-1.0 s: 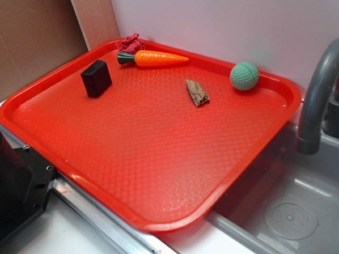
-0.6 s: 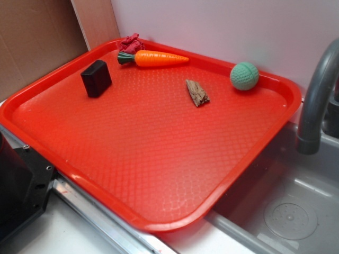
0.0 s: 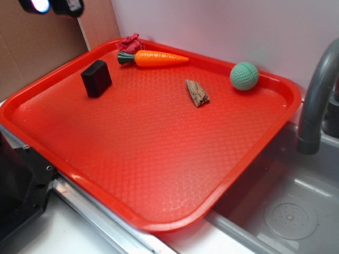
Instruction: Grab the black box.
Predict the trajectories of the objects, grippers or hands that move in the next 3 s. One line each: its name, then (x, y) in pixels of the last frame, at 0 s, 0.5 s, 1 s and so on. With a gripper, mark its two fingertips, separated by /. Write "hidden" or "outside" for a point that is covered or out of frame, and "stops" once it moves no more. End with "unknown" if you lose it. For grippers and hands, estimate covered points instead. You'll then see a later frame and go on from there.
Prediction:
black box: (96, 79) (96, 79) (96, 79) (97, 80) (98, 82) (93, 68) (83, 45)
robot's right gripper: (59, 5)/(86, 7) (71, 13)/(97, 17) (82, 48)/(109, 53) (100, 68)/(128, 79) (112, 78)/(132, 85) (108, 67)/(126, 74) (105, 40)/(121, 49)

